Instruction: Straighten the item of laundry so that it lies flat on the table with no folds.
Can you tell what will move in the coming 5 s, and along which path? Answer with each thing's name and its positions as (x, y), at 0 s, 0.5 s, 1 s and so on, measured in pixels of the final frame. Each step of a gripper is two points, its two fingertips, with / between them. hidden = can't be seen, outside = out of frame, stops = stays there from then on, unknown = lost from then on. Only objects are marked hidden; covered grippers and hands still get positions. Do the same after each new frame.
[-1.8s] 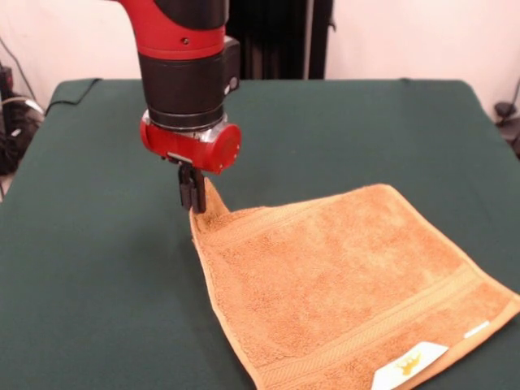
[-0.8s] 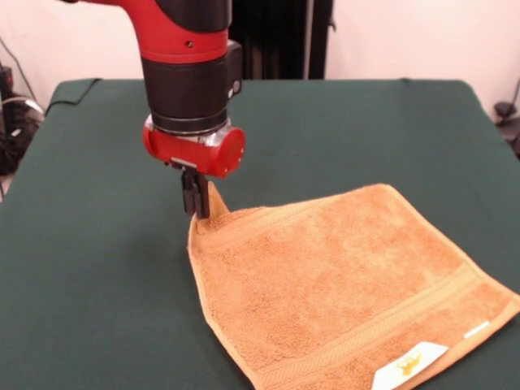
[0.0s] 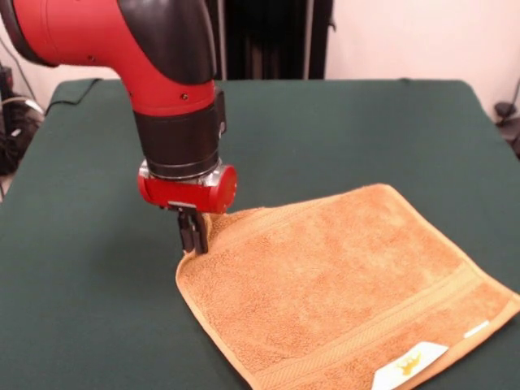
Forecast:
gripper: (194, 247)/(194, 247) (208, 257)/(208, 257) (213, 251)/(213, 251) (213, 250)/(213, 250) (207, 256)/(207, 256) (198, 260)/(198, 260) (189, 277)/(189, 277) (178, 290)/(178, 290) (175, 294)/(175, 294) (174, 294)/(174, 294) (179, 293)/(179, 293)

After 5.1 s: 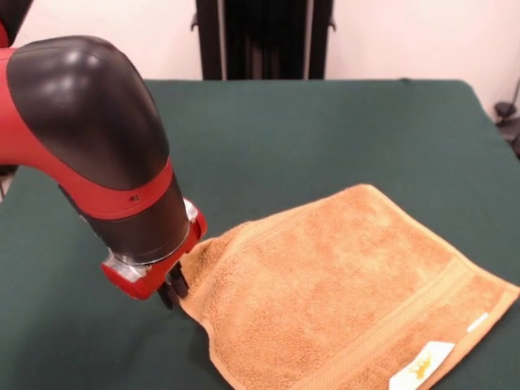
orange towel: (331, 300) (331, 301) (320, 302) (295, 306) (254, 312) (240, 313) stops
gripper: (181, 294)/(181, 294) (186, 299)/(186, 299) (177, 301)/(177, 301) (133, 298)/(133, 298) (77, 320)/(77, 320) (45, 336)/(45, 336) (51, 322)/(12, 346) (49, 306)/(9, 331) (75, 249)/(33, 269) (140, 205)/(97, 213) (206, 190)/(169, 184)

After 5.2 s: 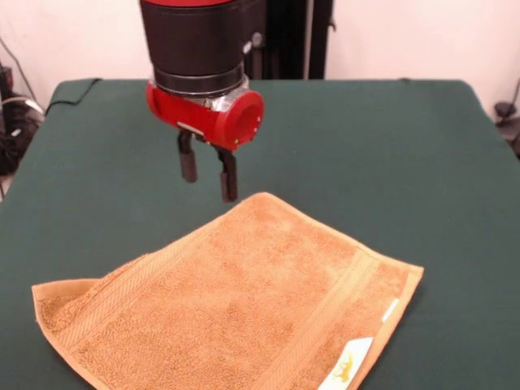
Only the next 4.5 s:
gripper: (223, 197)/(194, 182) (219, 201)/(200, 182) (184, 211)/(170, 192) (153, 220)/(143, 201) (166, 225)/(157, 207) (196, 222)/(186, 204) (220, 213)/(208, 196) (226, 205)/(215, 188) (228, 208)/(217, 191) (230, 210)/(219, 192)

